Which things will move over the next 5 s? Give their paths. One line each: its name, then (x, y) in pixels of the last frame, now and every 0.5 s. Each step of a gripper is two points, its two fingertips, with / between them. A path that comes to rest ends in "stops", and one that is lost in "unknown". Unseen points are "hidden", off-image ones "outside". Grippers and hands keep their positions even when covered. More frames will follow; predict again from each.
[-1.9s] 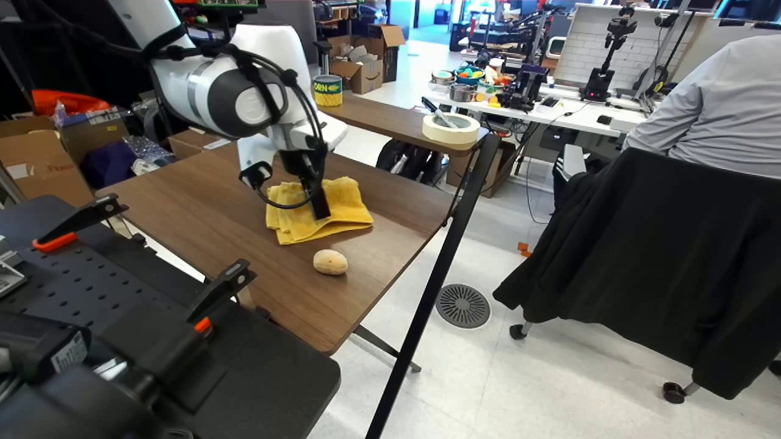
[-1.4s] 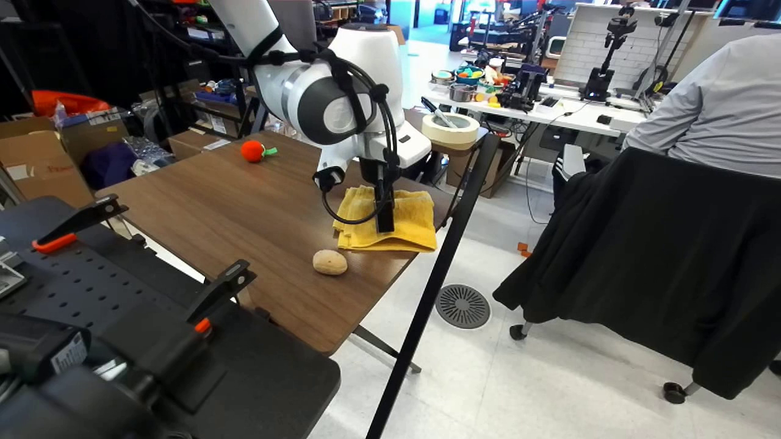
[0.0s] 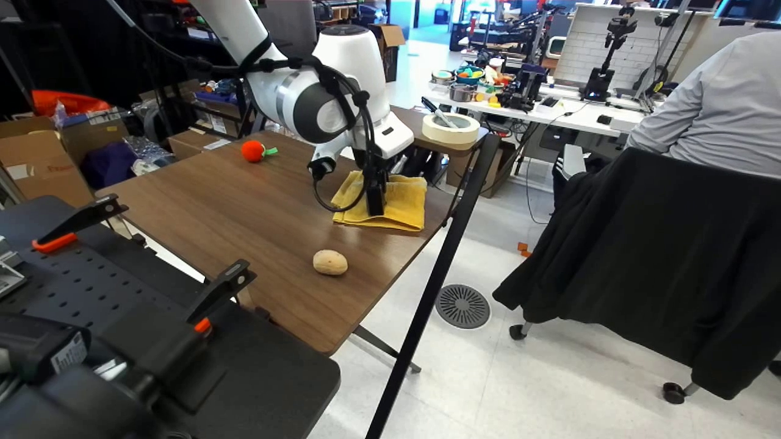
yellow folded towel: (381, 201) (342, 200) (251, 214) (256, 229) (289, 240) (251, 222) (258, 219) (265, 216) (273, 213) (286, 213) (286, 213)
gripper: (384, 217)/(386, 190) (351, 216)/(342, 192) (264, 225)/(246, 203) (248, 243)/(227, 223) (304, 253)/(288, 232) (259, 232)/(237, 216) (182, 210)/(154, 198) (232, 211)/(210, 196) (283, 226)/(264, 209) (304, 208)/(285, 189) (346, 233)/(334, 209)

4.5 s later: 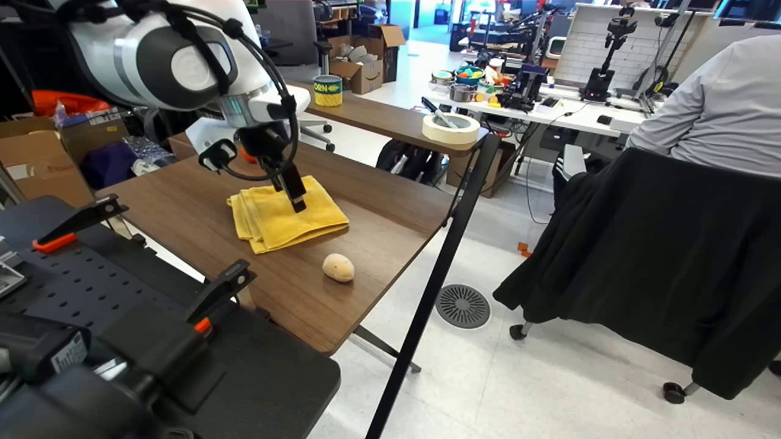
beige toy potato: (338, 268) (338, 268) (338, 268) (344, 268) (345, 272) (345, 278) (347, 278) (350, 278) (355, 278) (361, 279) (363, 268)
gripper: (301, 209)/(283, 191) (346, 229)/(334, 205) (335, 252)/(328, 221) (344, 260)/(340, 226) (347, 258)/(343, 222) (350, 273)/(348, 236) (340, 274)/(339, 239) (340, 278)/(338, 243) (345, 281)/(344, 245) (359, 285)/(360, 249) (365, 283)/(365, 267)

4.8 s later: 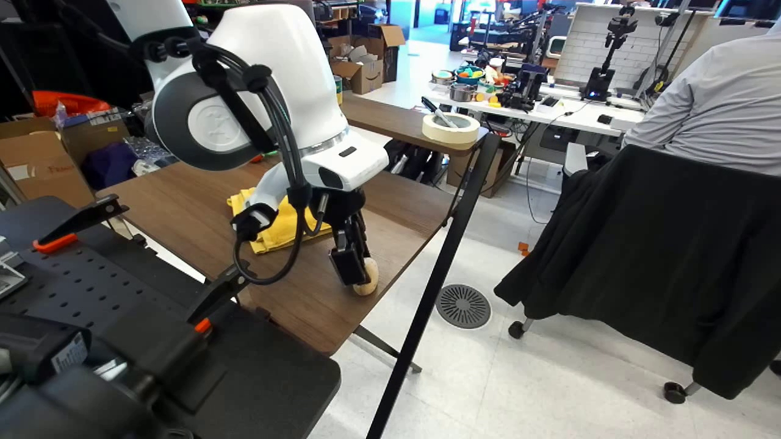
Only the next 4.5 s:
yellow folded towel: (286, 213) (286, 213) (286, 213) (288, 210) (285, 213) (281, 216) (280, 218) (278, 225) stops
beige toy potato: (365, 277) (359, 251) (343, 152) (334, 135) (322, 146) (311, 158) (314, 166) (333, 175) stops
gripper: (365, 286)/(365, 262) (360, 260)/(360, 255) (344, 157)/(344, 154) (333, 138)/(333, 136) (342, 133)/(342, 130) (310, 166)/(310, 164) (315, 172)/(315, 169) (327, 192)/(321, 176) (318, 184)/(303, 159) unknown

